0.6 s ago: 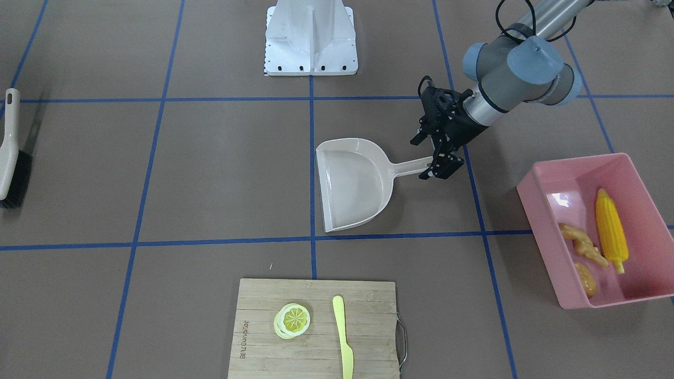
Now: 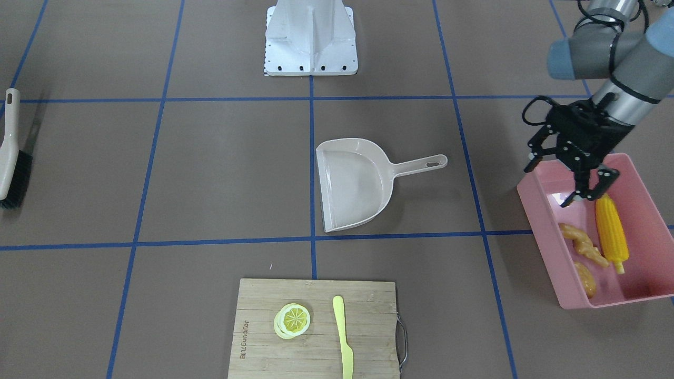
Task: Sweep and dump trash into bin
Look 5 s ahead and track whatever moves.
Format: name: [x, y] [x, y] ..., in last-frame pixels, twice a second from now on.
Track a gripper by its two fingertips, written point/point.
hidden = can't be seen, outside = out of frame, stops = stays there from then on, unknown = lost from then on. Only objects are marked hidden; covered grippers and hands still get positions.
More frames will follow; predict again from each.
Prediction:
robot's left gripper: [560, 204]/[527, 173] outside/[632, 161] outside outside outside outside outside outside stops

